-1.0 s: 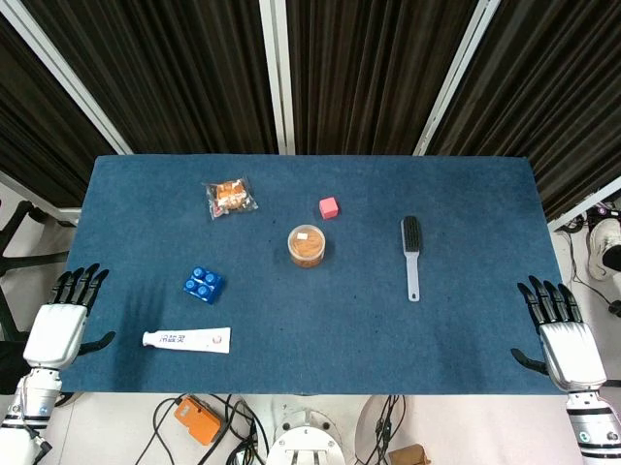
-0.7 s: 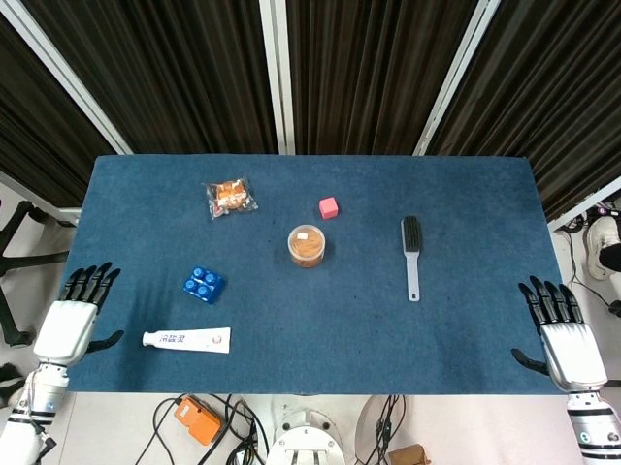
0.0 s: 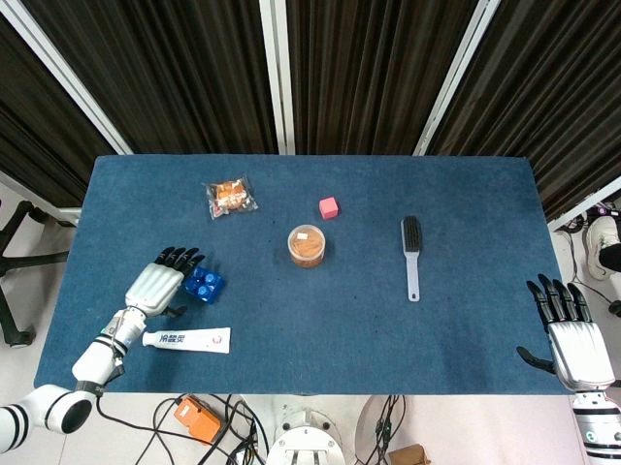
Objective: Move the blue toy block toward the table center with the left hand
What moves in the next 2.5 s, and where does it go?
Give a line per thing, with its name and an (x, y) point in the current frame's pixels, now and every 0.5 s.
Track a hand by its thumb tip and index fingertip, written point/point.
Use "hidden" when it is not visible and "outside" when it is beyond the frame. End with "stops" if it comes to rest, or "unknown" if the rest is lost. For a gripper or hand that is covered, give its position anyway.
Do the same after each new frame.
blue toy block: (204, 285) (208, 284) (253, 295) (292, 329) (294, 338) (294, 338)
left robot hand: (186, 309)/(205, 256) (195, 296)/(209, 264) (239, 304)/(258, 273) (277, 332)/(303, 307) (271, 338)/(299, 309) (218, 325)/(247, 273)

